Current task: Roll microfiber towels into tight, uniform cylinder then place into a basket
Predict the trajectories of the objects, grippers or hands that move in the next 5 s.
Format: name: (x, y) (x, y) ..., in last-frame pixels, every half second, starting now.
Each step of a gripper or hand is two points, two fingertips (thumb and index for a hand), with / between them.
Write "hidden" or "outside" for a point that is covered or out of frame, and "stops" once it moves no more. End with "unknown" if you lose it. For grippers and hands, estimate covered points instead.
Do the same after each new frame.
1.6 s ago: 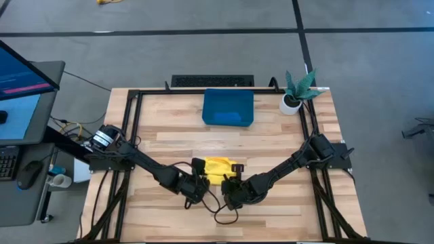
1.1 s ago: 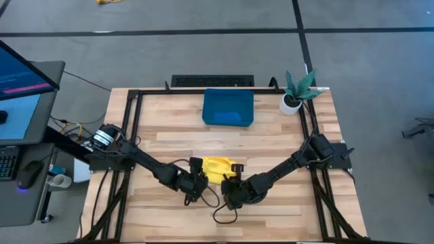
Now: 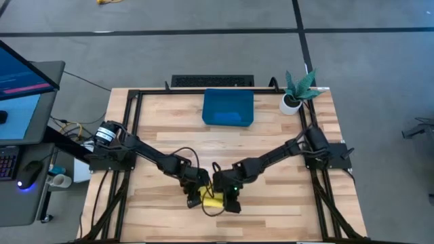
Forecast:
yellow microfiber towel: (214, 193) (212, 194) (211, 194) (210, 194) (209, 194) (210, 192) (211, 189) (211, 186) (213, 184) (215, 182) (216, 181)
robot's left gripper: (196, 202)/(196, 203) (195, 202)/(195, 203) (195, 199)/(195, 205) (190, 199)/(190, 204) (194, 206)/(193, 212) (203, 206)/(201, 212) (203, 193)/(202, 199) (201, 186)/(201, 191) (201, 185)/(202, 191) (202, 184)/(204, 189) (204, 183)/(205, 188)
robot's right gripper: (227, 210)/(227, 209) (223, 199)/(224, 199) (223, 200)/(224, 199) (224, 200)/(225, 200) (224, 200)/(224, 199) (224, 200)/(224, 199) (224, 200)/(224, 200) (224, 200)/(224, 199) (224, 198)/(225, 194) (236, 186)/(235, 180) (225, 202)/(223, 196)

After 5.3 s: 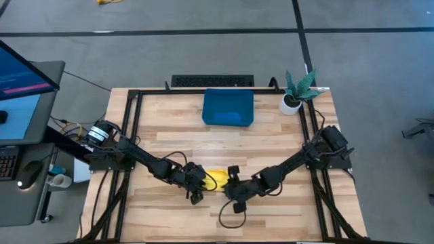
yellow microfiber towel: (216, 180) (216, 178) (215, 177) (214, 177) (214, 176) (214, 176) (215, 180) (216, 188) (215, 194) stops
robot's left gripper: (204, 183)/(205, 188) (204, 183)/(205, 188) (205, 184)/(205, 190) (205, 196)/(203, 201) (206, 183)/(204, 193) (206, 179)/(204, 188) (204, 179)/(204, 184) (202, 194)/(202, 196) (201, 197)/(201, 198) (203, 199)/(203, 200) (207, 195)/(207, 196)
robot's right gripper: (222, 193)/(222, 188) (224, 183)/(224, 179) (224, 183)/(224, 179) (223, 184)/(223, 180) (222, 184)/(222, 180) (222, 184)/(222, 181) (222, 188)/(223, 185) (221, 198)/(221, 193) (230, 192)/(229, 184) (228, 202)/(226, 194) (224, 201)/(222, 193)

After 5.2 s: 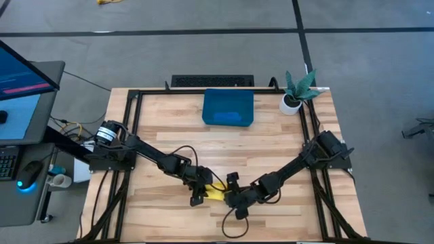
robot's left gripper: (207, 195)/(207, 196) (207, 195)/(207, 196) (205, 198)/(205, 199) (202, 204)/(202, 205) (202, 200)/(202, 202) (200, 200)/(200, 204) (194, 196)/(194, 201) (195, 195)/(194, 201) (202, 193)/(201, 199) (202, 194)/(201, 199) (199, 190)/(199, 195)
robot's right gripper: (224, 200)/(222, 192) (225, 200)/(224, 192) (224, 202)/(224, 201) (225, 207)/(226, 207) (224, 201)/(225, 200) (225, 198)/(225, 197) stops

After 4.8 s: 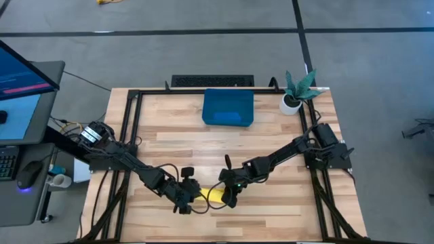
robot's right gripper: (224, 196)/(224, 195) (223, 196)/(224, 196) (223, 197)/(224, 196) (223, 197)/(224, 196) (222, 196)/(224, 191) (228, 192)/(228, 182) (221, 203)/(217, 193) (221, 196)/(219, 187) (225, 194)/(223, 186) stops

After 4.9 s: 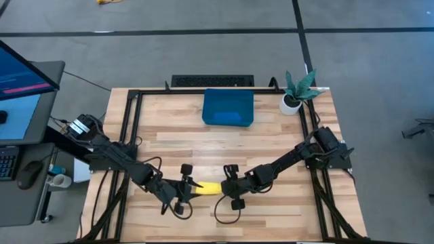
yellow microfiber towel: (212, 188) (212, 188) (214, 187) (215, 169) (216, 150) (219, 134) (225, 120) (229, 113) (229, 109) (228, 103) (228, 103)
robot's left gripper: (203, 188)/(202, 194) (206, 186)/(204, 196) (203, 185)/(202, 191) (203, 180)/(203, 181) (207, 160)/(207, 162) (212, 123)/(212, 125) (218, 112)/(218, 113) (219, 114)/(219, 115) (220, 106)/(220, 108) (216, 99)/(216, 100) (217, 103)/(217, 104)
robot's right gripper: (225, 189)/(225, 186) (225, 189)/(225, 186) (225, 189)/(225, 186) (226, 184)/(225, 181) (226, 163)/(226, 160) (229, 131)/(229, 128) (235, 111)/(235, 108) (239, 113)/(239, 111) (237, 104)/(237, 102) stops

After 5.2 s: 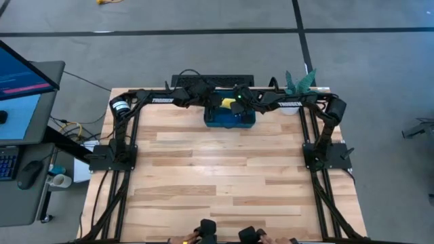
hand on the left: (200, 239)/(198, 232) (199, 239)/(196, 232) (193, 237)/(189, 232) (187, 235)/(183, 231) (182, 234)/(178, 230) outside outside outside outside outside outside
robot's left gripper: (218, 102)/(218, 104) (214, 101)/(214, 107) (208, 97)/(208, 103) (206, 93)/(207, 98) (205, 91)/(205, 96) (201, 94)/(202, 98) (196, 104)/(196, 106) (181, 118)/(181, 118) (169, 129)/(169, 129) (167, 132)/(167, 132) (169, 134)/(169, 134)
robot's right gripper: (239, 103)/(238, 100) (240, 103)/(239, 101) (238, 110)/(237, 107) (239, 112)/(236, 106) (238, 111)/(235, 103) (241, 108)/(240, 102) (247, 105)/(247, 104) (257, 117)/(257, 116) (262, 124)/(262, 123) (269, 126)/(269, 125) (272, 129)/(272, 128)

